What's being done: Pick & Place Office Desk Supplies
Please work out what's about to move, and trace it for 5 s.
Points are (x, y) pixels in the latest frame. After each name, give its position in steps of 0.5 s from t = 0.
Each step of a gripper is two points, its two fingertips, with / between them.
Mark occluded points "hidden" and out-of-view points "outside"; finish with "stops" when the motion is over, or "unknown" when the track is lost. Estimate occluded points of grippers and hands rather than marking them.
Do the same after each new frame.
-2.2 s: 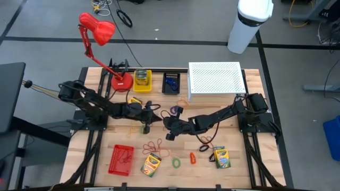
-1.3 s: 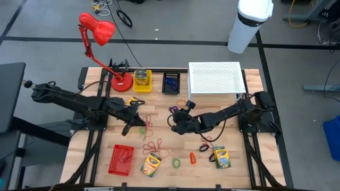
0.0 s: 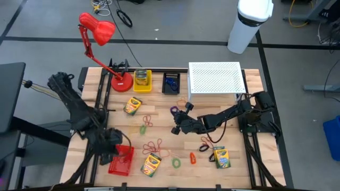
robot's left gripper: (118, 154)/(118, 154) (113, 162)/(113, 162) (111, 166)/(111, 166) (110, 169)/(110, 169) (117, 163)/(117, 163) (117, 160)/(117, 161) (119, 157)/(120, 162) (137, 144)/(137, 146) (149, 134)/(149, 134) (151, 120)/(151, 120) (151, 119)/(151, 120)
robot's right gripper: (171, 112)/(172, 112) (169, 113)/(170, 113) (169, 113)/(170, 113) (169, 113)/(170, 113) (169, 113)/(169, 113) (169, 113)/(169, 113) (168, 115)/(169, 114) (166, 117)/(166, 117) (167, 120)/(167, 120) (179, 129)/(180, 128) (205, 150)/(205, 144)

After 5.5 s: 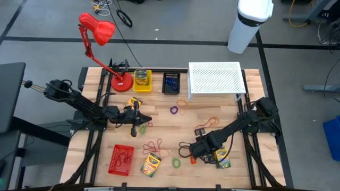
robot's right gripper: (201, 149)/(199, 143) (197, 148)/(196, 147) (179, 115)/(179, 115) (169, 101)/(169, 101) (172, 112)/(172, 112) (176, 109)/(176, 109) (177, 119)/(177, 117) (174, 124)/(177, 117) (174, 125)/(177, 118) (175, 123)/(177, 118) (175, 121)/(175, 120)

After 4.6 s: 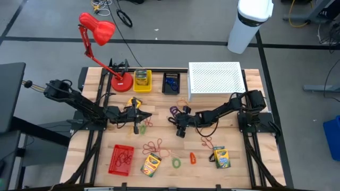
black hair tie: (172, 120) hidden hidden hidden hidden (168, 88) stops
robot's left gripper: (152, 114)/(152, 115) (152, 113)/(152, 114) (152, 113)/(152, 113) (152, 113)/(152, 114) (152, 114)/(152, 114) (153, 114)/(153, 114) (157, 117)/(157, 117) (145, 120)/(146, 124) (147, 124)/(147, 132) (144, 128)/(145, 134) (144, 129)/(144, 136)
robot's right gripper: (175, 123)/(176, 118) (175, 120)/(175, 119) (173, 86)/(173, 85) (174, 83)/(176, 81) (174, 82)/(175, 80) (179, 99)/(179, 99) (188, 115)/(188, 115) stops

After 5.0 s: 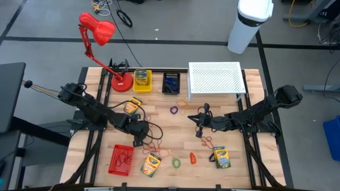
red rubber band: (148, 121) (148, 121) hidden hidden hidden hidden hidden hidden hidden hidden (124, 157)
robot's left gripper: (144, 129)/(144, 136) (147, 129)/(147, 129) (148, 122)/(148, 128) (150, 122)/(150, 125) (154, 119)/(154, 119) (142, 127)/(142, 127) (122, 155)/(122, 155) (120, 158)/(120, 158) (122, 155)/(122, 157) (122, 155)/(122, 160) (145, 141)/(145, 141)

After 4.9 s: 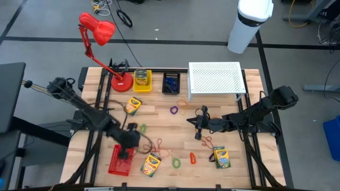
yellow crayon box: (133, 106) (133, 106) (133, 106) (133, 106) (133, 106) (131, 106) (130, 106) (130, 106) (130, 106) (136, 105) (149, 105)
robot's left gripper: (139, 146)/(139, 146) (147, 120)/(147, 122) (133, 105)/(138, 114) (129, 101)/(136, 110) (128, 103)/(135, 111) (127, 103)/(134, 111) (126, 104)/(133, 112) (123, 102)/(131, 111) (124, 103)/(131, 111) (127, 101)/(134, 109) (151, 100)/(157, 109)
robot's right gripper: (187, 120)/(187, 120) (187, 120)/(187, 120) (186, 121)/(187, 120) (186, 122)/(187, 121) (186, 122)/(187, 121) (186, 122)/(187, 121) (186, 122)/(187, 121) (186, 122)/(187, 121) (186, 122)/(186, 121) (186, 121)/(186, 120) (176, 105)/(177, 104)

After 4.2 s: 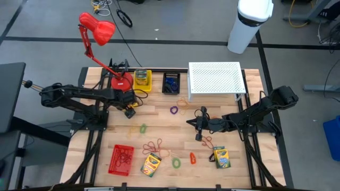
yellow crayon box: (130, 106) (142, 105) (155, 105) (163, 105) (164, 105) (163, 105) (162, 106) (167, 108) (170, 110) (172, 113) (172, 114)
robot's left gripper: (124, 104)/(131, 111) (140, 98)/(147, 106) (155, 101)/(162, 110) (160, 102)/(166, 111) (160, 102)/(167, 111) (159, 102)/(166, 113) (157, 104)/(163, 115) (159, 111)/(162, 123) (148, 115)/(150, 128) (150, 117)/(153, 126) (160, 113)/(161, 115)
robot's right gripper: (186, 122)/(187, 121) (182, 114)/(183, 114) (173, 105)/(175, 101) (164, 108)/(171, 99) (164, 107)/(168, 102) (164, 107)/(166, 103) (163, 108)/(165, 104) (163, 108)/(164, 104) (162, 110)/(164, 106) (177, 111)/(179, 106) (186, 124)/(186, 122)

